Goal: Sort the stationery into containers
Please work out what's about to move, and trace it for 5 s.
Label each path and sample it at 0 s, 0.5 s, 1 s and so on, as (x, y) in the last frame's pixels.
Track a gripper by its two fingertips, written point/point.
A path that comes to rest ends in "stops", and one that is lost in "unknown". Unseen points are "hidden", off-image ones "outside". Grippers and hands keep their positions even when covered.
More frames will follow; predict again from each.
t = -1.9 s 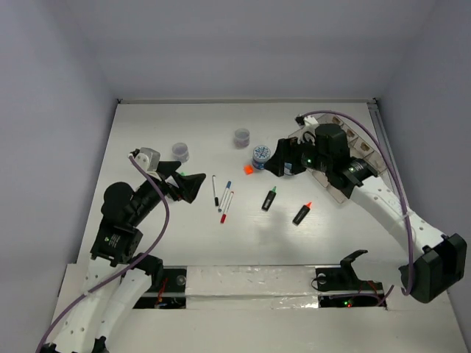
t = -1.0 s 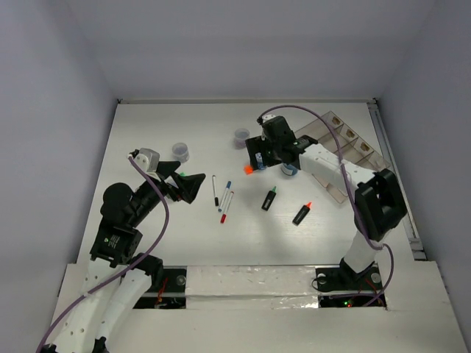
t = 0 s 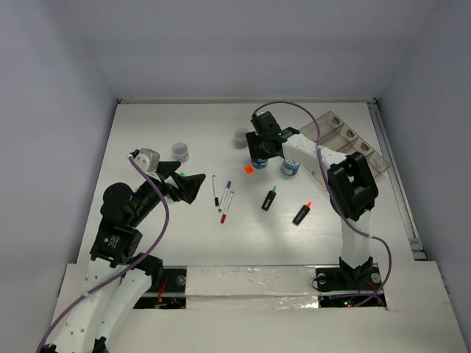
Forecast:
blue patterned tub: (260, 157) (289, 139) (319, 121) (325, 116) (324, 117) (324, 122) hidden (322, 126) stops
blue patterned tub: (291, 163) (291, 163) (291, 163) (291, 163) (291, 163) (291, 163) (291, 163) (291, 163) (289, 162) (287, 160) (286, 146)
robot's right gripper: (256, 157)/(271, 153) (258, 145)/(274, 142) (310, 115)/(328, 117) (323, 110)/(340, 113) (322, 113)/(339, 116) (319, 119)/(340, 122) (300, 128)/(324, 131) (283, 166)/(306, 168) (279, 163)/(301, 164) (282, 159)/(298, 159) (279, 148)/(296, 148)

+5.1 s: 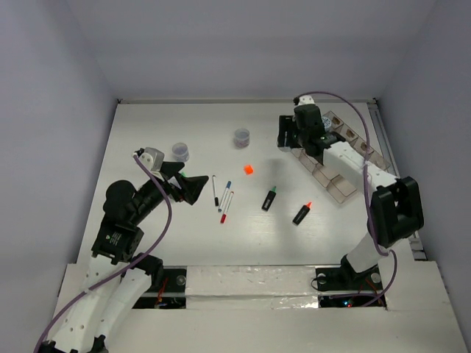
blue patterned tub: (286, 140) (306, 127) (305, 134) (306, 137) hidden (306, 138) (306, 138) (306, 138) hidden hidden hidden
robot's left gripper: (185, 163)/(208, 175) (180, 162)/(204, 171) (175, 161)/(200, 167) (165, 161)/(190, 161) (160, 166)/(185, 160) (164, 157)/(184, 149) (167, 151)/(188, 146) (174, 152)/(188, 150) (232, 118)/(247, 120) (298, 125)/(312, 129) (307, 139)/(320, 144)
robot's right gripper: (281, 138)/(299, 137) (303, 122)/(321, 124) (301, 131)/(318, 133) (296, 122)/(319, 125) (261, 158)/(281, 154) (270, 167)/(290, 161) (270, 172)/(289, 166) (270, 172)/(290, 166) (297, 162)/(321, 159) (337, 152)/(362, 154) (333, 156)/(358, 157)

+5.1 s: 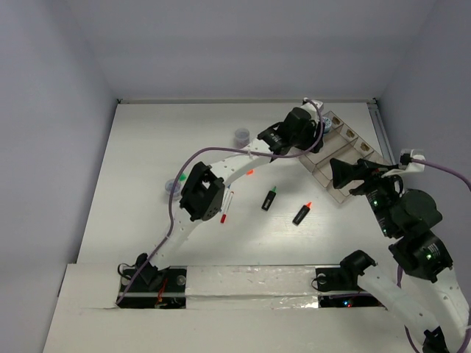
clear plastic jar: (241, 138) (241, 138) (241, 138) (241, 138) hidden (241, 138) (241, 138) (241, 138) (243, 137) (266, 137) (303, 138)
robot's left gripper: (309, 139)/(321, 144) (309, 144)/(321, 149) (309, 146)/(321, 151) (306, 143)/(326, 152) (249, 91)/(278, 97) (172, 151)/(202, 151) (169, 163)/(198, 166) (171, 162)/(200, 165) (172, 161)/(200, 165) (174, 161)/(202, 166) (176, 162)/(204, 167)
robot's right gripper: (331, 157)/(357, 157) (327, 159)/(352, 158) (324, 159)/(349, 158) (323, 158)/(348, 157) (315, 155)/(341, 152) (260, 166)/(282, 162) (237, 147)/(258, 143) (233, 138)/(253, 132) (237, 135)/(251, 132) (272, 109)/(289, 107) (330, 124)/(347, 128)

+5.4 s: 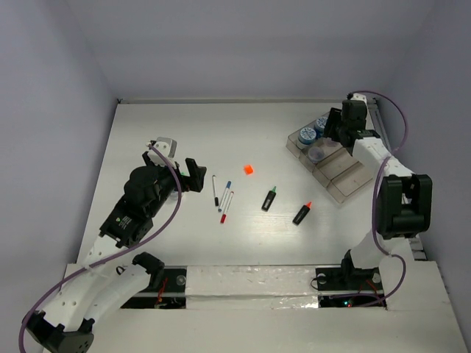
clear jar with bluish contents: (174, 189) (174, 189) (174, 189) (174, 189) (174, 189) (174, 189) (178, 187) (188, 180) (214, 160) (333, 137) (338, 133)
robot's left gripper: (177, 162)/(205, 167) (177, 162)/(205, 167) (177, 162)/(205, 168) (174, 161)/(202, 166) (145, 158)/(174, 155) (138, 159)/(168, 153) (142, 158)/(171, 154) (144, 158)/(173, 155) (149, 157)/(178, 156) (164, 158)/(191, 160) (166, 158)/(193, 160)
robot's right gripper: (329, 131)/(344, 135) (330, 133)/(345, 138) (326, 135)/(346, 141) (300, 125)/(322, 128) (187, 182)/(201, 166) (172, 195)/(187, 179) (166, 200)/(180, 184) (169, 198)/(179, 186) (200, 163)/(214, 153) (333, 130)/(349, 135) (341, 130)/(356, 136)

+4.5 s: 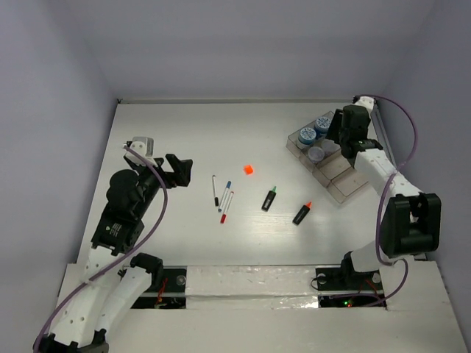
black-capped white marker: (215, 190) (215, 190) (215, 190) (215, 190) (215, 190) (215, 190) (211, 190) (284, 145) (343, 146) (344, 160) (337, 170)
robot's right gripper: (335, 130)/(351, 135) (340, 130)/(356, 135) (341, 131)/(356, 136) (334, 121)/(356, 129) (231, 164)/(249, 159) (211, 190)/(224, 183) (210, 189)/(210, 189) (231, 145)/(231, 145) (346, 144)/(346, 144) (346, 153)/(352, 158) (301, 146)/(316, 152)

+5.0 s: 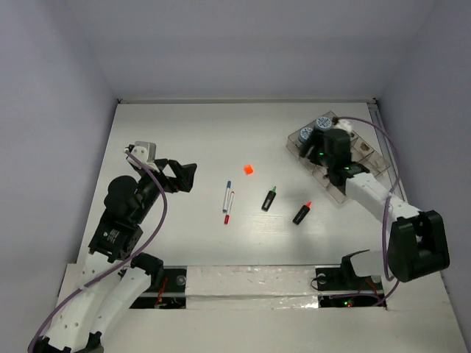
red-capped white marker: (230, 208) (230, 208) (230, 208) (230, 207) (237, 206) (243, 201) (324, 143) (349, 154) (341, 160) (337, 160) (336, 160)
robot's left gripper: (169, 159)/(196, 164) (169, 159)/(197, 164) (169, 159)/(197, 164) (169, 159)/(197, 164) (169, 159)/(196, 164) (169, 159)/(196, 164) (177, 161)/(203, 168) (191, 163)/(213, 177) (193, 165)/(215, 179) (176, 161)/(202, 168) (171, 161)/(198, 166)
robot's right gripper: (300, 146)/(316, 152) (238, 208)/(252, 204) (230, 209)/(242, 205) (227, 208)/(238, 204) (236, 204)/(241, 203) (244, 197)/(244, 197) (324, 141)/(324, 141) (351, 153)/(352, 153) (341, 144)/(354, 154) (248, 178)/(265, 176) (223, 197)/(238, 191)

